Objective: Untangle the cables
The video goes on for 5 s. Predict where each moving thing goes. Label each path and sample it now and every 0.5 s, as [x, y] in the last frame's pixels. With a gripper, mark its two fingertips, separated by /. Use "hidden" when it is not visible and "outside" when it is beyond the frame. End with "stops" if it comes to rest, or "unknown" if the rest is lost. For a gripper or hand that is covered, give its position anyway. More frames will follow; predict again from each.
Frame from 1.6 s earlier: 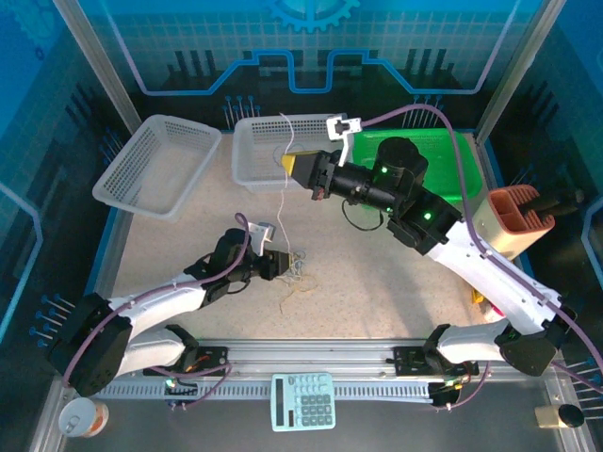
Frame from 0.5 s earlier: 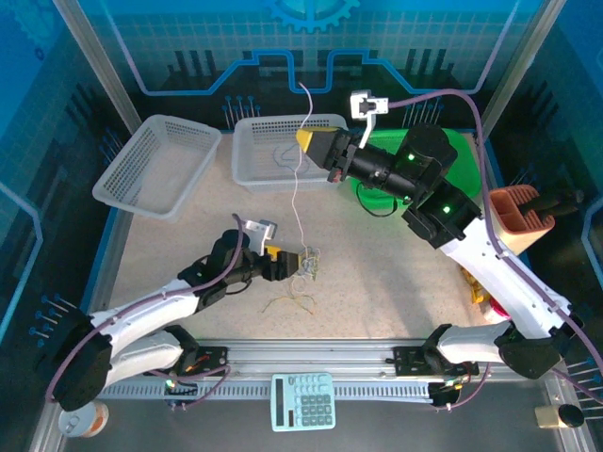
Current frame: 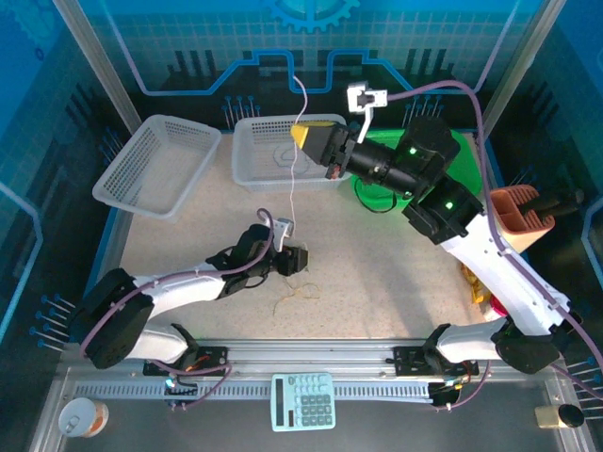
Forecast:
white cable: [296, 164] [321, 134] [344, 118] [362, 123] [373, 133] [381, 156] [391, 175] [386, 180] stops
blue cable: [299, 260] [302, 270] [303, 276] stops
yellow cable: [301, 263] [305, 272] stops
white cable: [297, 264] [298, 273] stops
robot's left gripper: [296, 251]/[307, 254] [292, 253]/[307, 257] [282, 242]/[308, 250] [263, 245]/[290, 249] [258, 241]/[286, 244] [257, 240]/[285, 242] [251, 239]/[280, 238] [249, 245]/[279, 239] [247, 275]/[267, 268] [257, 293]/[273, 290] [262, 291]/[275, 289]
robot's right gripper: [294, 130]/[294, 129] [344, 80]/[344, 80] [366, 89]/[366, 88] [380, 84]/[381, 84] [395, 85]/[396, 86] [402, 123]/[403, 123] [401, 147]/[421, 157] [393, 138]/[415, 151] [346, 189]/[369, 193] [337, 226]/[360, 225] [332, 230]/[356, 228]

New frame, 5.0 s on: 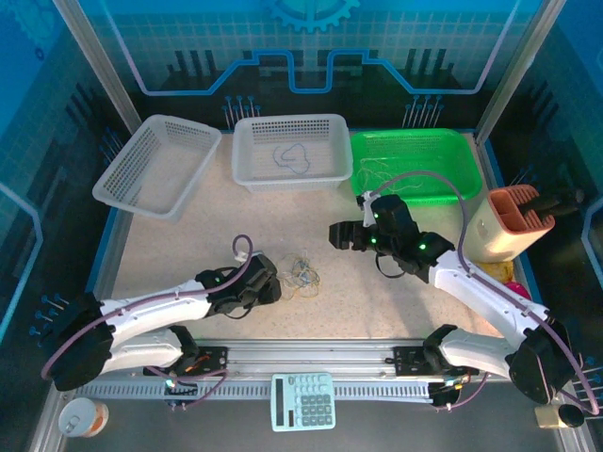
yellow cable: [299, 280] [299, 280] [299, 275] [300, 263] [303, 254] [306, 240] [309, 224] [315, 210] [320, 196] [312, 191] [303, 194]
robot's left gripper: [263, 291]/[275, 289] [271, 288]/[275, 287] [285, 265]/[285, 265] [295, 236]/[295, 236] [302, 226]/[303, 226] [306, 209]/[307, 209] [307, 188]/[308, 188] [311, 163]/[311, 163] [312, 152]/[313, 152] [285, 144]/[285, 144] [246, 136]/[246, 136]
robot's right gripper: [332, 231]/[356, 228] [329, 234]/[353, 231] [321, 238]/[345, 232] [305, 250]/[323, 236] [299, 251]/[316, 236] [297, 247]/[314, 234] [301, 240]/[316, 231] [302, 238]/[316, 231] [313, 234]/[313, 234] [336, 233]/[337, 233] [347, 234]/[347, 234]

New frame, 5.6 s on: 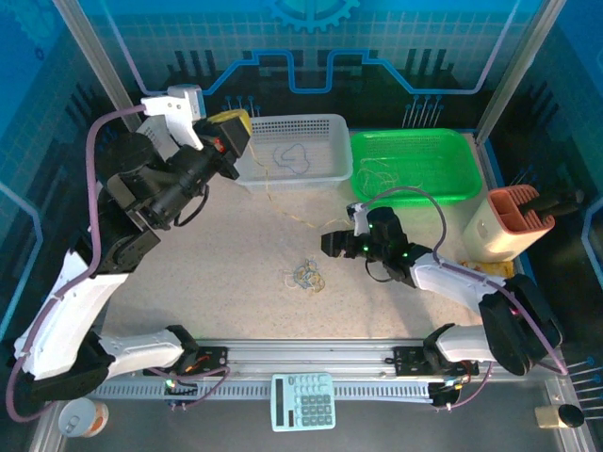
yellow cable: [285, 205] [226, 174] [165, 160] [158, 169] [147, 156] [159, 159] [170, 179] [175, 181] [185, 186] [196, 191] [201, 193]
white plastic basket: [158, 166] [158, 166] [158, 166] [158, 166] [158, 166] [158, 166] [158, 166] [159, 167] [168, 170] [177, 173] [180, 174]
robot's left gripper: [244, 113]/[245, 114] [191, 62]/[191, 62] [125, 50]/[125, 49] [96, 64]/[97, 63] [75, 23]/[76, 23] [69, 18]/[70, 18] [139, 129]/[140, 129] [174, 166]/[175, 166] [176, 190]/[181, 187] [204, 189]/[210, 184] [185, 180]/[211, 162]
robot's right gripper: [322, 239]/[339, 237] [325, 241]/[346, 237] [327, 243]/[348, 237] [326, 243]/[347, 238] [326, 245]/[347, 239] [326, 245]/[347, 239] [332, 243]/[352, 235] [340, 247]/[360, 239] stops

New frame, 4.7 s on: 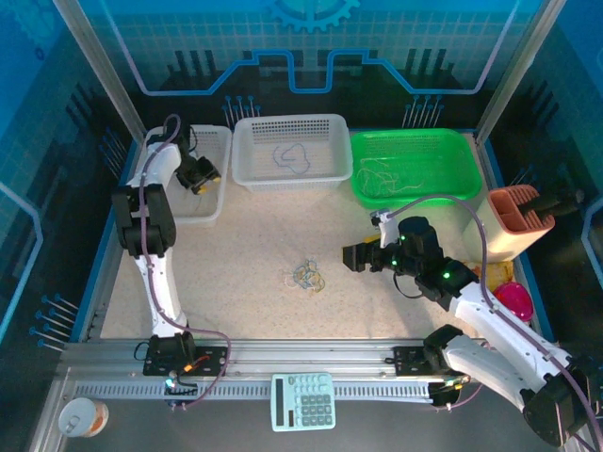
blue cable: [306, 276] [306, 276] [306, 276] [306, 276] [306, 276] [306, 275] [305, 267] [296, 249] [299, 246] [301, 243] [304, 240]
yellow cable: [311, 279] [311, 279] [311, 279] [311, 279] [311, 279] [311, 279] [309, 276] [298, 261] [301, 259] [304, 257] [307, 255]
white cable: [299, 279] [299, 279] [299, 279] [299, 279] [299, 279] [298, 278] [295, 274] [290, 262] [292, 259] [295, 256] [297, 253]
robot's left gripper: [206, 189]/[216, 181] [174, 166]/[201, 147] [202, 192]/[227, 174] [229, 236]/[252, 224] [230, 234]/[252, 221] [230, 233]/[252, 221] [237, 232]/[256, 218] [254, 222]/[267, 209] [273, 232]/[285, 228] [282, 242]/[292, 240] [290, 243]/[301, 242]
robot's right gripper: [343, 249]/[364, 241] [337, 253]/[358, 245] [324, 263]/[345, 255] [305, 267]/[319, 260] [301, 269]/[311, 264] [303, 268]/[306, 267] [301, 255]/[302, 254] [300, 235]/[301, 235] [305, 225]/[305, 225] stops

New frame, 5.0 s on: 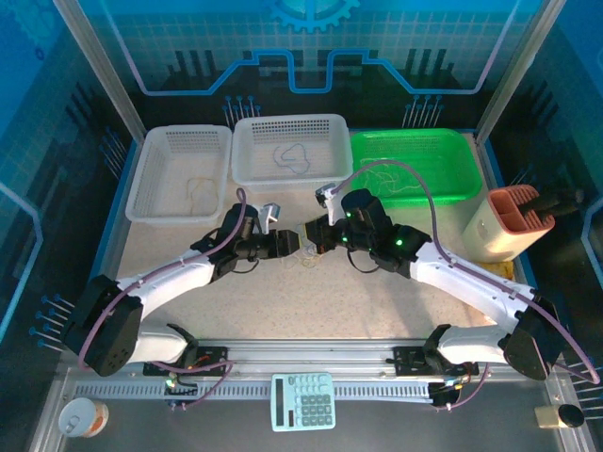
blue cable: [304, 240] [303, 237] [304, 236] [304, 236] [304, 236] [306, 236] [308, 233] [310, 226] [309, 220] [308, 211] [308, 212]
white cable: [297, 253] [296, 251] [294, 251] [295, 250] [292, 253] [294, 249] [295, 248] [302, 239] [303, 237] [291, 241] [285, 243]
robot's left gripper: [290, 243]/[301, 242] [288, 239]/[300, 237] [298, 236]/[301, 235] [295, 229]/[295, 229] [297, 224]/[297, 224] [299, 221]/[299, 221] [300, 222]/[300, 222] [302, 215]/[302, 215] [301, 199]/[301, 199] [298, 188]/[299, 188] [294, 185]/[294, 185]
robot's right gripper: [305, 226]/[306, 226] [305, 227]/[306, 227] [308, 227]/[308, 226] [322, 241]/[322, 241] [318, 241]/[329, 238] [325, 241]/[350, 232] [310, 243]/[335, 233] [307, 242]/[313, 240] [310, 258]/[326, 255] [317, 260]/[326, 258] [315, 265]/[334, 260]

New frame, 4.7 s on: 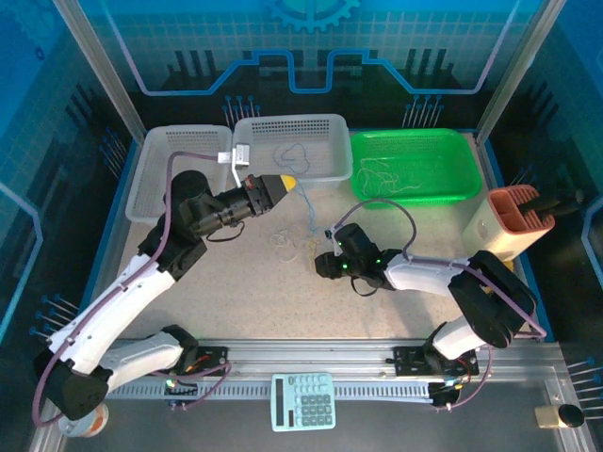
blue cable: [308, 207] [308, 215] [307, 224] [308, 223] [310, 206] [312, 192] [310, 183] [306, 181] [299, 202] [300, 208] [302, 207]
robot's left gripper: [294, 181]/[295, 181] [295, 197]/[295, 197] [298, 205]/[298, 205] [298, 200]/[298, 200] [297, 196]/[297, 196] [296, 143]/[297, 143] [286, 113]/[286, 113] [295, 156]/[295, 156] [294, 169]/[294, 169] [294, 179]/[294, 179] [295, 184]/[295, 184]
robot's right gripper: [318, 264]/[327, 262] [319, 258]/[340, 253] [331, 245]/[351, 239] [320, 258]/[340, 251] [315, 253]/[321, 252] [324, 259]/[324, 259] [328, 267]/[330, 267] [318, 249]/[337, 246] [326, 233]/[346, 227] [321, 217]/[340, 208] [309, 212]/[324, 204]

